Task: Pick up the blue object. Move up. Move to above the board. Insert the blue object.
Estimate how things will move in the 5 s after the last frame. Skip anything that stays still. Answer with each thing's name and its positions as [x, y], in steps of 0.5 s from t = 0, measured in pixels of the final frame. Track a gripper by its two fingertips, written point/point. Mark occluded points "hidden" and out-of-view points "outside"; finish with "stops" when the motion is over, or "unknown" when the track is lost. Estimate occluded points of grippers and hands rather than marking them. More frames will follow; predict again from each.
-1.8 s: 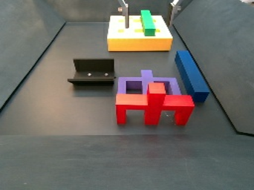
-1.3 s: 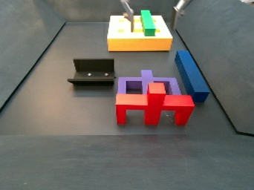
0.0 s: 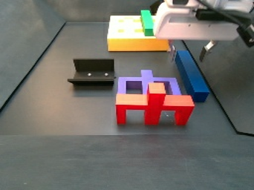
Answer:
long blue block: [191, 75] [191, 75] [191, 75] [191, 75] [191, 75] [188, 74] [188, 74] [190, 76] [194, 70] [206, 45] [213, 31]
gripper: [171, 59]/[200, 60] [170, 68]/[197, 68] [170, 76]/[197, 76] [170, 75]/[197, 75] [170, 74]/[197, 74] [176, 70]/[193, 71] [179, 70]/[191, 70] [180, 71]/[193, 72] [183, 71]/[195, 72] [187, 57]/[201, 57] [206, 1]/[224, 1]

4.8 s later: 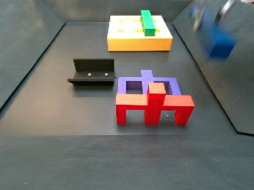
long blue block: [213, 31] hidden hidden hidden hidden hidden [127, 1] [129, 11] [129, 18] [130, 22] [130, 22]
gripper: [197, 27]/[213, 27] outside outside outside outside outside outside [123, 7]/[133, 8] [124, 18]/[134, 19] stops

